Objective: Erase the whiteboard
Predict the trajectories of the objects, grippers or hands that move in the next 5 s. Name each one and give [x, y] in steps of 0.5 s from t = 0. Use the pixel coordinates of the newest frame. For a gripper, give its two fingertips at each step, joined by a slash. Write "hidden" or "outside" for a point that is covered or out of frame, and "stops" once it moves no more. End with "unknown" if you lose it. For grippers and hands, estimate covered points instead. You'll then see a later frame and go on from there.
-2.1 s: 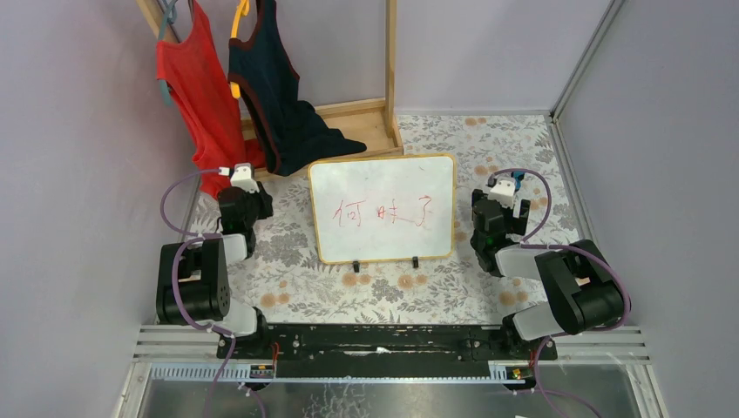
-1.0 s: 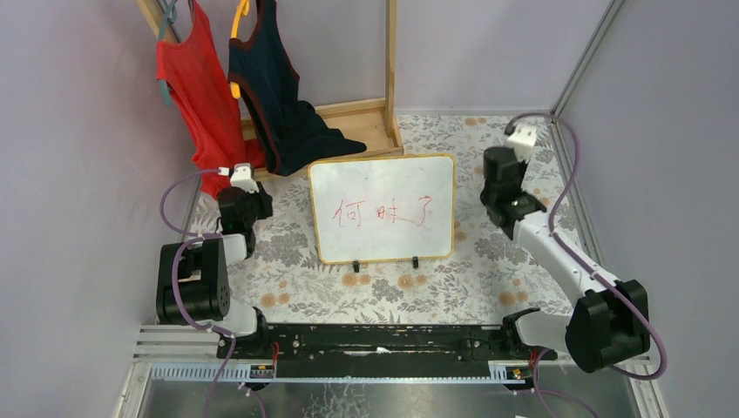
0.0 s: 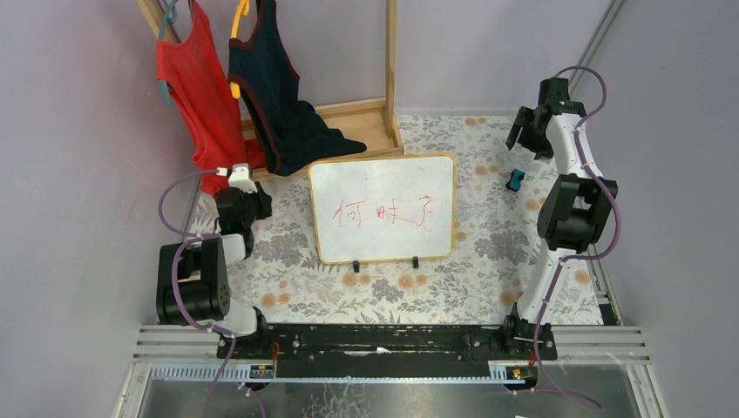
blue eraser: [515, 180] [515, 180] [515, 180] [515, 180] [515, 185] [512, 201] [509, 217] [501, 226] [493, 230] [488, 231] [485, 232]
robot's left gripper: [265, 197]/[270, 197] [264, 197]/[269, 197] [264, 197]/[269, 197] [264, 198]/[269, 197] [264, 198]/[269, 197] [264, 198]/[269, 198] [265, 194]/[272, 193] [274, 190]/[285, 193] [280, 185]/[292, 193] [288, 166]/[297, 178] [295, 170]/[301, 182]
robot's right gripper: [510, 146]/[533, 157] [513, 161]/[533, 171] [511, 173]/[528, 181] [510, 178]/[524, 185] [512, 181]/[521, 185] [501, 192]/[508, 195] [503, 211]/[510, 214] [494, 223]/[502, 226] [488, 225]/[496, 228] [483, 227]/[490, 230] [481, 229]/[488, 231]

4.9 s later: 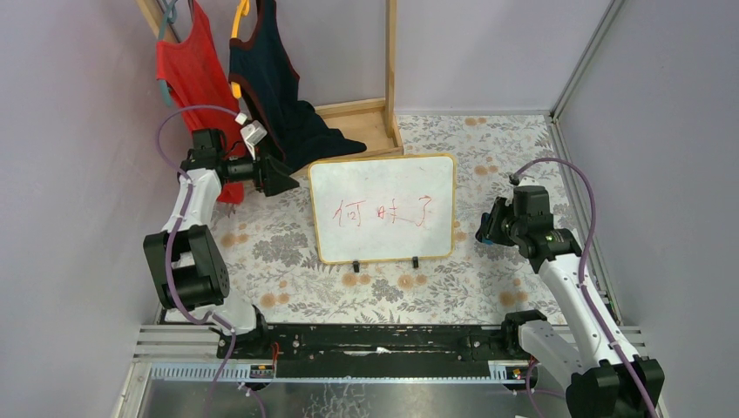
blue eraser: [485, 232] [485, 232] [484, 232] [484, 232] [484, 232] [484, 232] [484, 232] [483, 232] [455, 211] [420, 212] hidden
robot's left gripper: [294, 171]/[300, 182] [300, 163]/[305, 176] [305, 161]/[309, 172] [316, 163]/[318, 174] [323, 164]/[325, 172] [326, 167]/[327, 172] stops
robot's right gripper: [481, 229]/[488, 231] [480, 229]/[487, 231] [479, 229]/[486, 231] [479, 229]/[486, 231] [479, 229]/[486, 231] [479, 229]/[486, 231] [479, 229]/[486, 231] [479, 229]/[486, 231] [451, 207]/[459, 207] [416, 208]/[424, 206] [409, 203]/[417, 201]

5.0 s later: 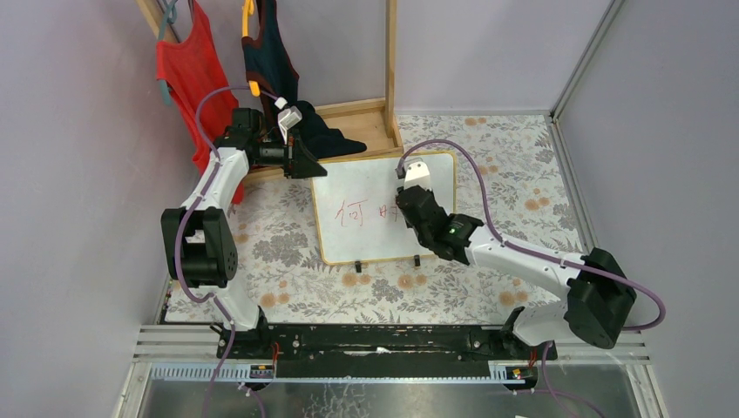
robot's right gripper: [409, 204]/[417, 202] [441, 188]/[449, 187] [428, 198]/[436, 196] [414, 201]/[422, 199] [436, 187]/[444, 186] [419, 199]/[426, 198] [420, 197]/[428, 195] [430, 192]/[438, 190] [417, 197]/[425, 195] [425, 193]/[432, 191] [434, 189]/[442, 188]

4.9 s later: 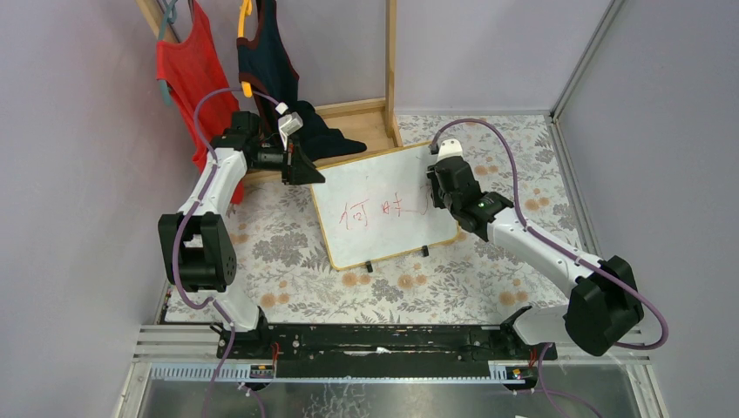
robot's right gripper: [435, 189]/[443, 188] [407, 186]/[415, 184] [423, 178]/[431, 177] [432, 188]/[439, 187] [424, 208]/[431, 206] [418, 176]/[426, 174] [423, 180]/[430, 179] [427, 198]/[434, 196] [414, 175]/[421, 173] [411, 166]/[418, 165] [421, 188]/[428, 187]

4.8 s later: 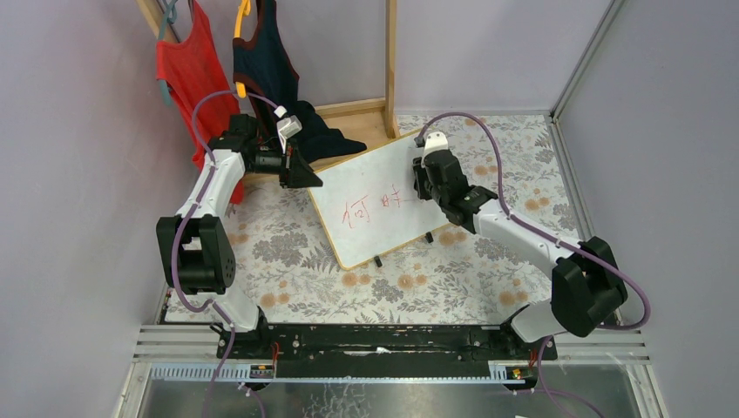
robot's right gripper: [418, 180]/[425, 179] [422, 195]/[429, 194] [425, 191]/[432, 189] [426, 179]/[434, 178] [422, 198]/[429, 197] [414, 204]/[421, 202] [426, 195]/[433, 194] [434, 192]/[441, 191] [418, 197]/[425, 195] [408, 196]/[416, 194] [417, 186]/[425, 185]

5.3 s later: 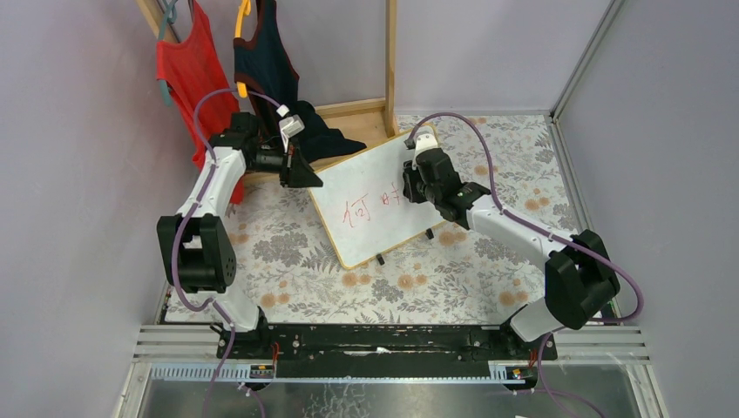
robot's right gripper: [406, 187]/[413, 185] [387, 194]/[394, 191] [387, 193]/[394, 191] [414, 180]/[421, 178] [385, 192]/[392, 189] [390, 192]/[397, 190] [410, 190]/[417, 188] [385, 200]/[392, 198] [405, 197]/[412, 195] [408, 197]/[415, 196] [378, 205]/[385, 203]

